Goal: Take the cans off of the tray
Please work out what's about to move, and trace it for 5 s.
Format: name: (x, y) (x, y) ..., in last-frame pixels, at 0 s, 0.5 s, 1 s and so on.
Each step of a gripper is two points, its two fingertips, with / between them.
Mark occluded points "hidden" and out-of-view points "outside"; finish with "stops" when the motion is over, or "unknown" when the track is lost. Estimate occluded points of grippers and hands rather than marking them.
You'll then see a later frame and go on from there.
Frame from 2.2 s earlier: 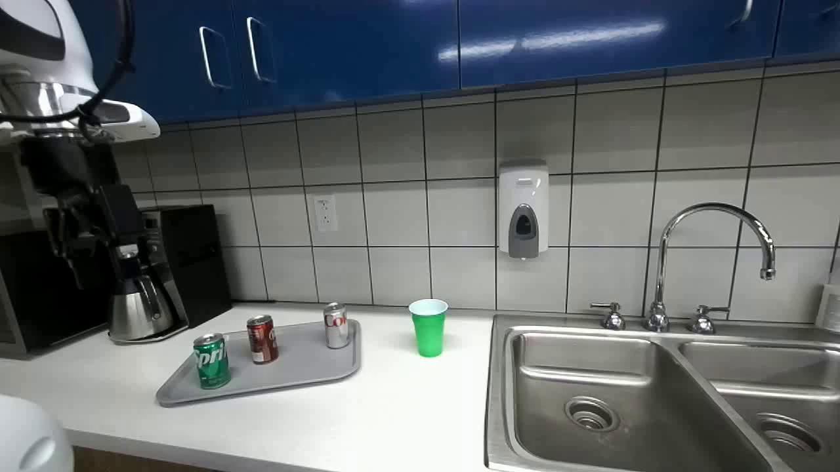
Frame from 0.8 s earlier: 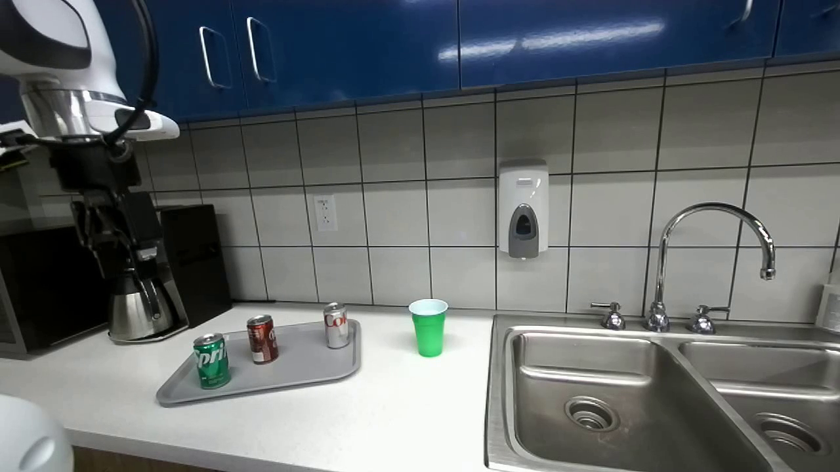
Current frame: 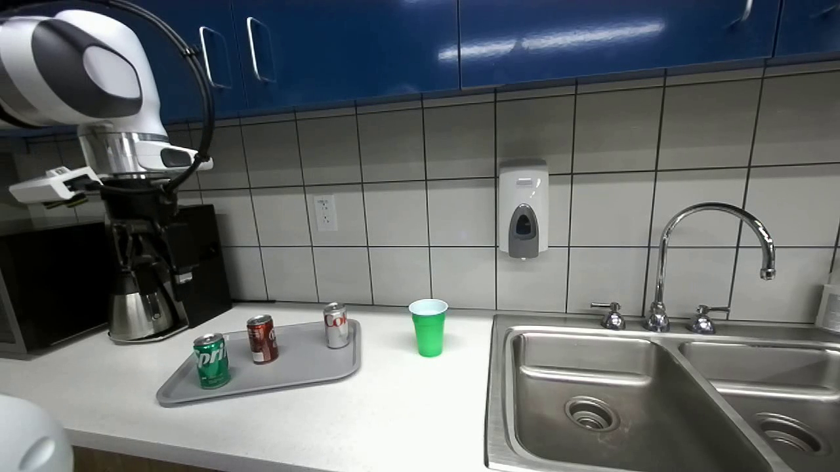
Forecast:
gripper: (188, 297)/(152, 293) (221, 307)/(181, 306) (246, 312)/(206, 311) (268, 313)/(228, 311) (291, 314)/(251, 314) (298, 320)/(259, 320) (303, 320)/(266, 319) (318, 321)/(283, 320) (331, 322)/(299, 322) (338, 322)/(307, 321) (345, 322)/(316, 320)

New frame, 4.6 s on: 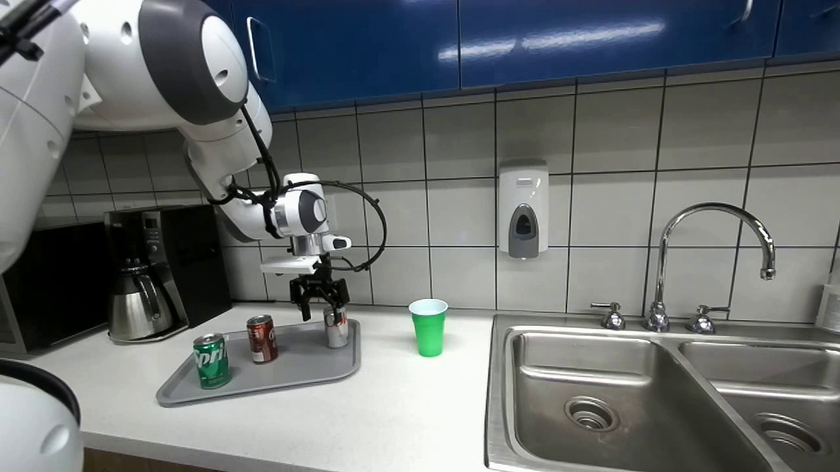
silver Diet Coke can: (336, 325) (336, 325) (336, 325) (336, 325) (336, 325) (336, 324) (337, 317) (343, 311) (354, 309) (364, 312) (373, 319)
gripper: (339, 322)/(309, 321) (347, 322)/(318, 320) (349, 322)/(320, 321) (349, 322)/(321, 320) (347, 325)/(328, 324) (347, 324)/(328, 323) (346, 317)/(327, 316) (350, 310)/(332, 309) (364, 308)/(347, 306) (376, 311)/(360, 309) (383, 318)/(367, 315)

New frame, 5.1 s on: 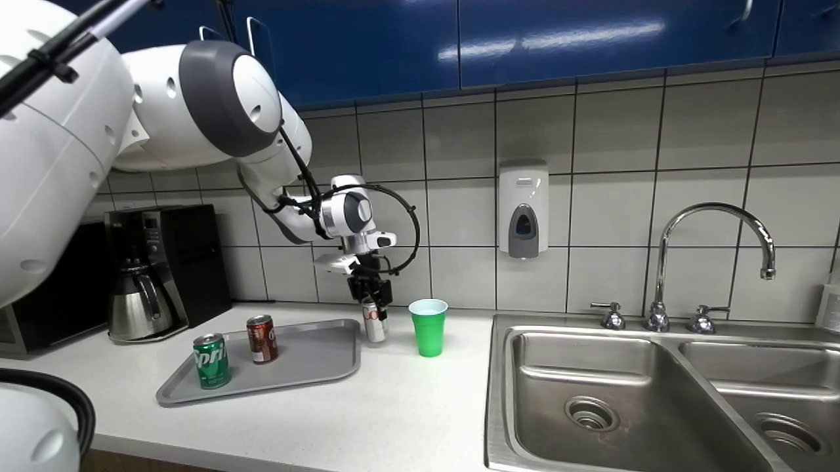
gripper: (384, 319)/(368, 316) (387, 326)/(372, 322) (390, 324)/(368, 318) (387, 309)/(364, 301) (378, 297)/(355, 288) (360, 296)/(335, 288) (334, 299)/(307, 293) (311, 298)/(282, 293) (292, 299)/(260, 296) (275, 305)/(241, 304) (272, 316)/(237, 316)

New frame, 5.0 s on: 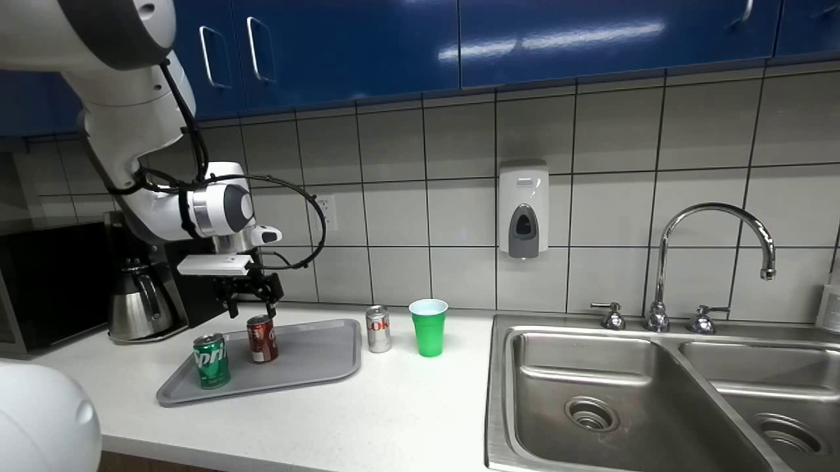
red Dr Pepper can: (262, 340) (262, 340) (262, 340) (262, 340) (262, 340) (263, 338) (267, 331) (272, 326) (283, 323) (297, 323) (310, 323)
gripper: (272, 316)/(237, 316) (272, 320)/(236, 322) (275, 326)/(240, 328) (277, 328)/(243, 330) (275, 329)/(249, 331) (274, 329)/(251, 331) (276, 323)/(253, 324) (284, 317)/(262, 317) (292, 314)/(272, 314) (305, 314)/(286, 313) (314, 314)/(295, 311)

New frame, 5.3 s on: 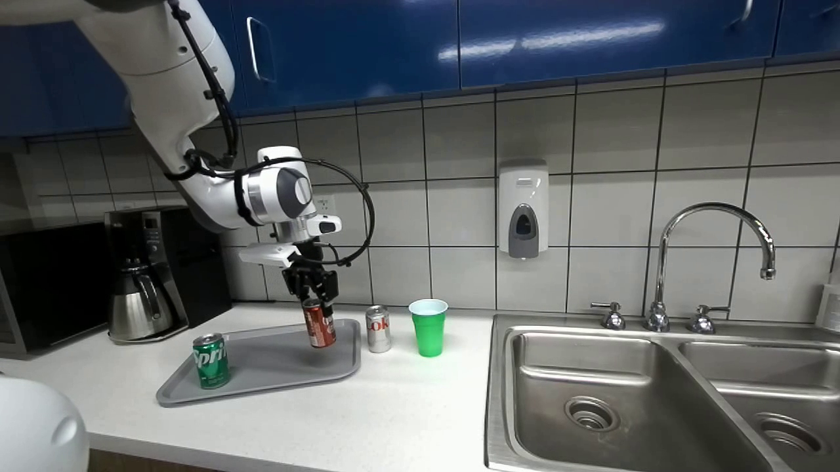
red Dr Pepper can: (319, 323) (338, 328) (349, 332) (360, 338) (370, 345) (380, 353) (383, 360) (385, 367) (391, 371) stops
gripper: (328, 315)/(309, 312) (348, 321)/(329, 317) (358, 324)/(339, 320) (369, 331)/(350, 325) (383, 341)/(364, 334) (389, 348)/(371, 340) (392, 355)/(374, 347) (393, 362)/(375, 353) (398, 361)/(371, 347) (396, 347)/(368, 333) (376, 331)/(348, 319)

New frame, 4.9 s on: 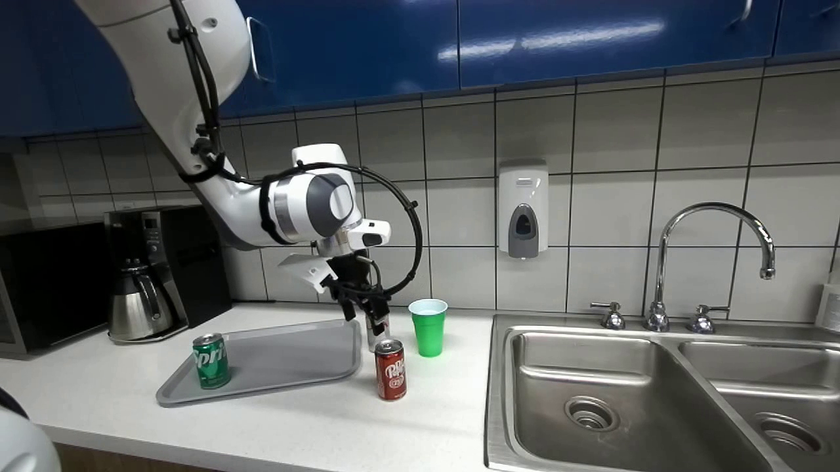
gripper: (380, 332)/(352, 321) (351, 326)/(323, 317) (321, 315)/(291, 310) (293, 309)/(263, 307) (274, 310)/(243, 309) (264, 309)/(231, 309) (248, 314)/(210, 317) (230, 318)/(189, 323) (229, 327)/(186, 332) (230, 339)/(187, 344) (230, 346)/(188, 352)

